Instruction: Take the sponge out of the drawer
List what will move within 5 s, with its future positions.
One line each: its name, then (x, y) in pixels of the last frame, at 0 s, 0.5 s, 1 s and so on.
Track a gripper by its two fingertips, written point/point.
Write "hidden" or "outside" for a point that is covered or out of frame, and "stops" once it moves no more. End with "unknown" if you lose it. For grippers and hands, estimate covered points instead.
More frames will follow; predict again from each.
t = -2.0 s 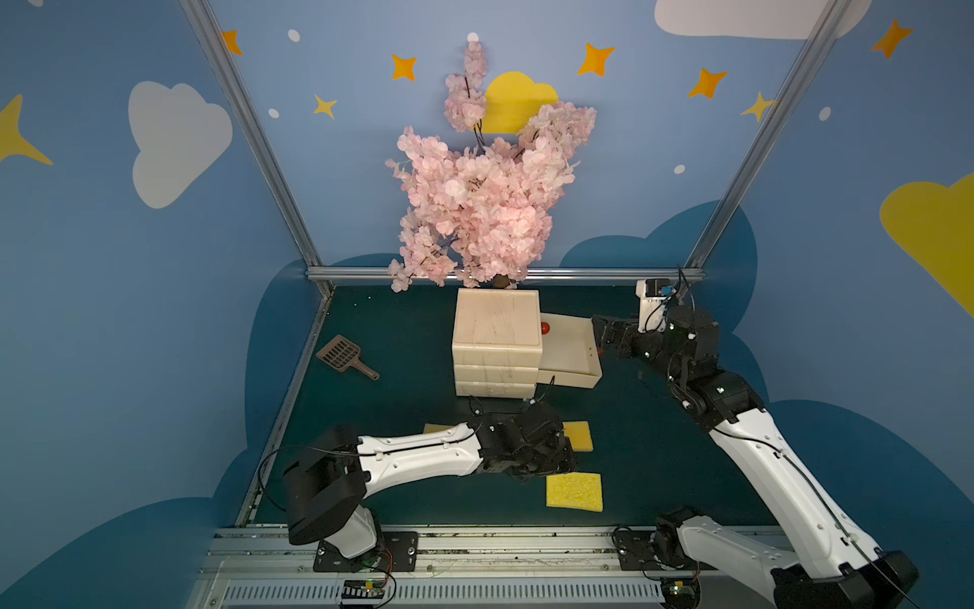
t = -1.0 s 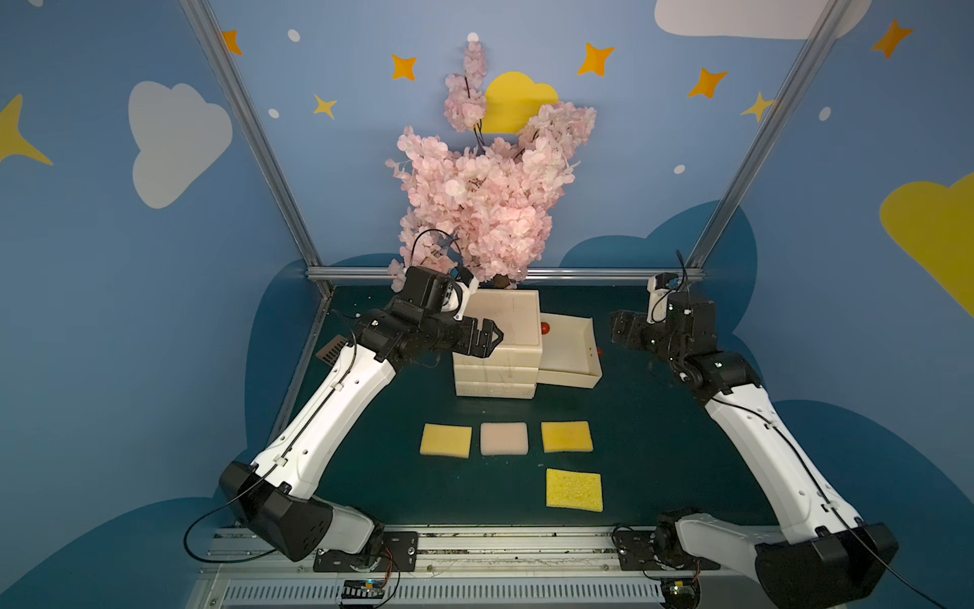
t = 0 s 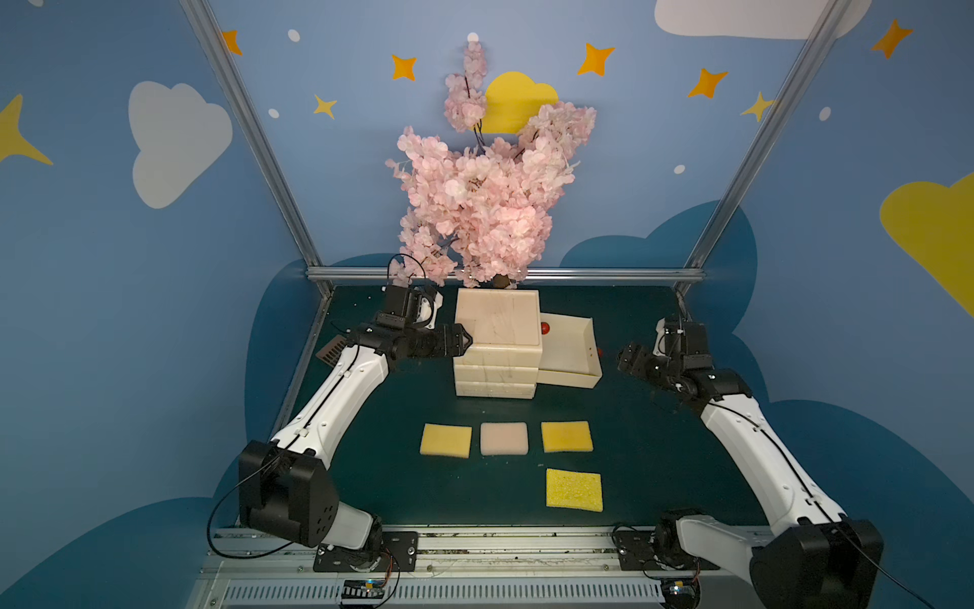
cream middle drawer with red knob: (562, 350) (562, 350) (561, 350) (552, 351) (530, 349) (502, 349) stops
right gripper: (618, 358)/(618, 368) (617, 365)/(617, 376) (605, 365)/(605, 376) (595, 363)/(595, 373) (571, 356)/(571, 365) (545, 355)/(545, 364) (539, 356)/(539, 365) (543, 355)/(544, 367) (545, 357)/(549, 373) (539, 359)/(545, 375) (536, 361)/(540, 375)

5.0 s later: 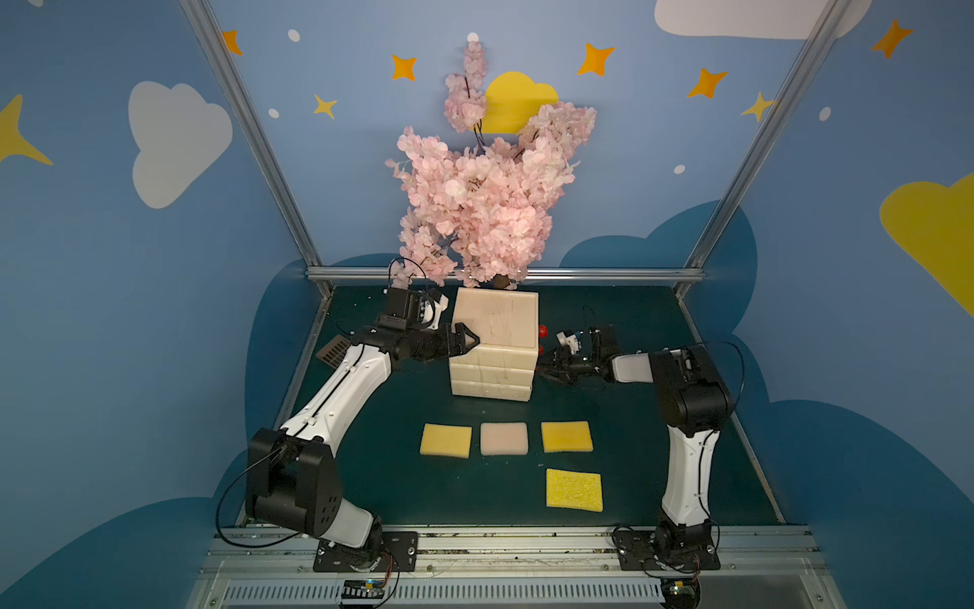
cream bottom drawer with red knob: (496, 365) (496, 365) (496, 365) (512, 365) (528, 365) (543, 365) stops
right gripper: (536, 361)/(540, 375) (536, 364)/(537, 371) (536, 365)/(537, 370) (550, 364)/(551, 369) (565, 364)/(566, 368) (580, 364)/(581, 368) (574, 360)/(577, 368) (564, 358)/(566, 366) (554, 355)/(555, 364) (547, 359)/(548, 369) (542, 363)/(544, 373)

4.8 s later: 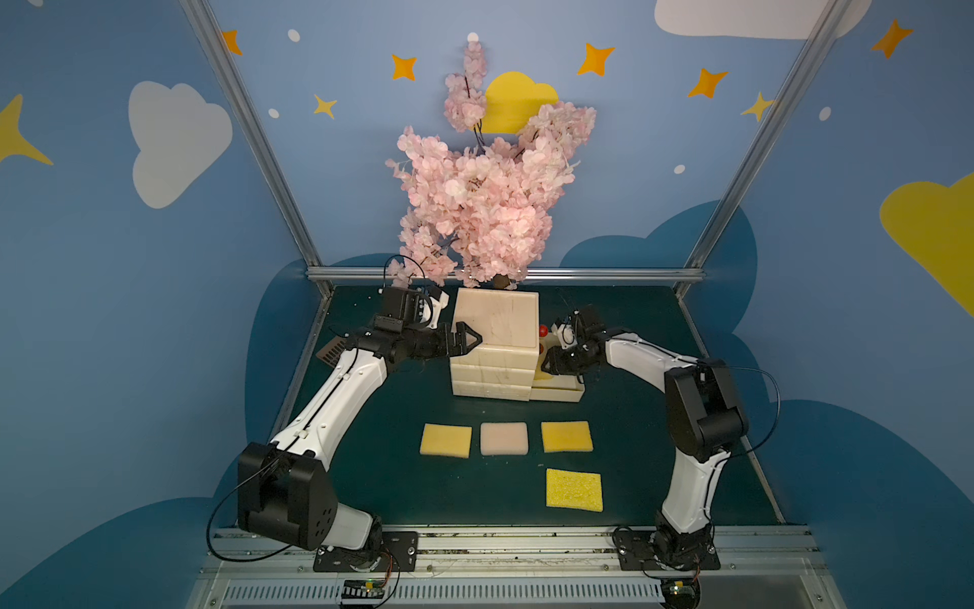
yellow rectangular sponge: (537, 361) (539, 359) (552, 343) (572, 345) (578, 332) (540, 346) (521, 364) (513, 397) (506, 431) (501, 468) (503, 481)
left gripper: (484, 338)/(481, 343) (484, 338)/(481, 343) (484, 338)/(481, 343) (484, 338)/(481, 343) (481, 334)/(480, 340) (498, 344)/(495, 350) (506, 355)/(503, 361) (500, 388)/(497, 394) (492, 424)/(489, 430) (486, 464)/(483, 470) (489, 477)/(486, 483)
right gripper: (542, 362)/(543, 373) (543, 365)/(545, 372) (564, 347)/(566, 353) (586, 348)/(588, 354) (597, 338)/(598, 344) (563, 347)/(564, 352) (541, 359)/(543, 364) (553, 352)/(555, 360) (570, 341)/(572, 354) (591, 345)/(592, 360) (595, 351)/(597, 366)

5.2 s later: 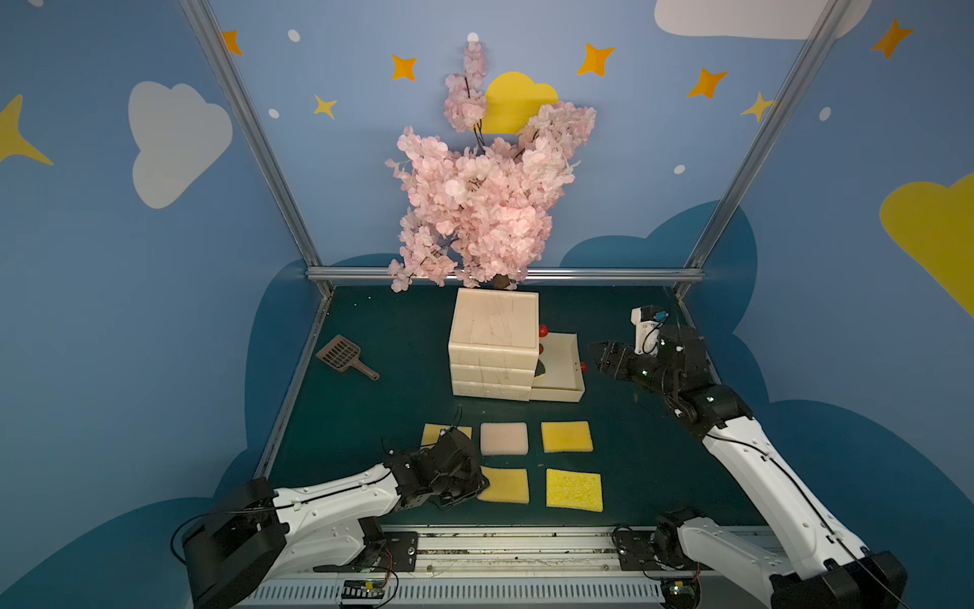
wavy green and yellow sponge: (530, 362) (530, 362) (530, 362) (530, 362) (530, 362) (530, 362) (530, 362) (542, 357) (570, 346) (577, 330) (557, 339)
left gripper: (490, 481)/(487, 487) (497, 481)/(492, 489) (503, 467)/(498, 481) (509, 415)/(504, 428) (510, 355)/(506, 362) (496, 344)/(493, 349) stops
right gripper: (597, 353)/(598, 368) (599, 352)/(600, 367) (598, 354)/(599, 369) (579, 356)/(581, 368) (551, 359)/(554, 367) (537, 365)/(540, 374) (537, 367)/(539, 373) (550, 362)/(552, 367) (579, 348)/(580, 354) (594, 338)/(595, 344) (577, 344)/(579, 350)

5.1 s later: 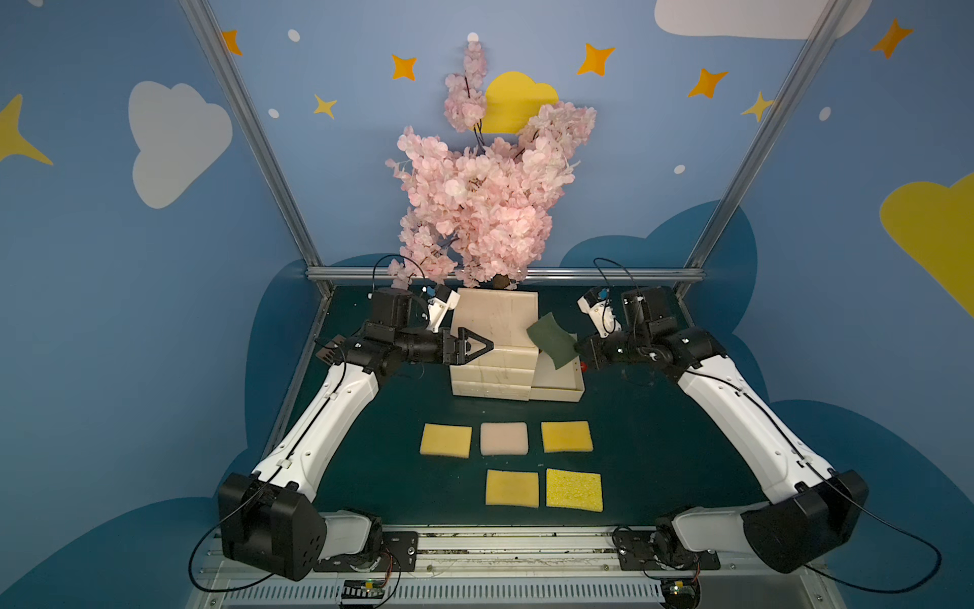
wavy green and yellow sponge: (552, 341) (532, 349) (529, 352) (518, 360) (513, 362) (509, 358) (492, 379) (468, 418) (453, 463) (454, 477) (449, 478)
left gripper: (493, 344)/(490, 350) (496, 349)/(493, 355) (496, 350)/(493, 357) (497, 353)/(494, 359) (499, 358)/(496, 363) (494, 356)/(491, 361) (479, 377)/(476, 382) (458, 416)/(455, 422) (443, 457)/(440, 464) (443, 474)/(440, 480) (437, 476)/(433, 483)
right gripper: (574, 346)/(575, 352) (553, 351)/(554, 356) (551, 351)/(553, 356) (539, 356)/(540, 361) (532, 355)/(534, 361) (536, 344)/(541, 354) (553, 337)/(558, 351) (575, 337)/(578, 354) (583, 339)/(585, 356) stops

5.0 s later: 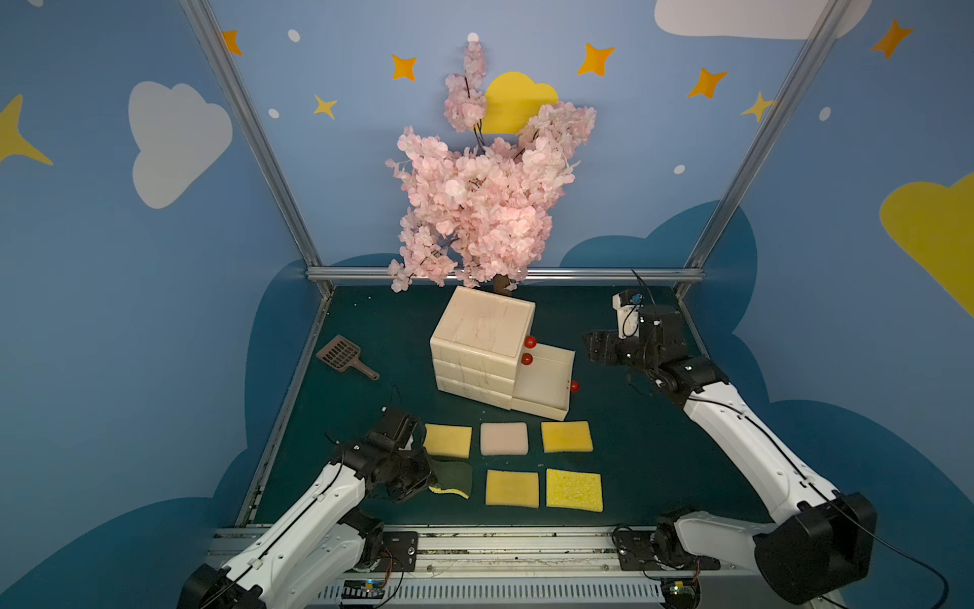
cream drawer cabinet: (482, 347) (482, 347) (482, 347) (482, 347) (483, 347) (486, 349) (488, 349) (489, 349) (493, 350) (498, 352) (505, 352)
cream middle drawer with red knob: (484, 353) (484, 353) (484, 353) (484, 353) (485, 354) (487, 355) (490, 355) (491, 355) (495, 356) (499, 358) (507, 358)
cream bottom drawer with red knob: (536, 379) (536, 379) (536, 379) (536, 379) (536, 379) (538, 379) (540, 376) (530, 376) (512, 373) stops
left gripper: (437, 477)/(434, 483) (435, 475)/(428, 489) (441, 452)/(432, 467) (462, 375)/(458, 387) (468, 328)/(465, 335) (472, 336)/(469, 343) (475, 336)/(472, 343) (475, 336)/(472, 342) (480, 335)/(477, 341) (484, 337)/(481, 343) (490, 343)/(487, 347)
right gripper: (586, 340)/(587, 356) (589, 340)/(590, 356) (589, 340)/(590, 356) (596, 352)/(598, 367) (592, 373)/(594, 385) (586, 379)/(587, 389) (577, 383)/(579, 393) (568, 374)/(570, 385) (549, 369)/(551, 380) (541, 365)/(542, 376) (542, 365)/(543, 376)

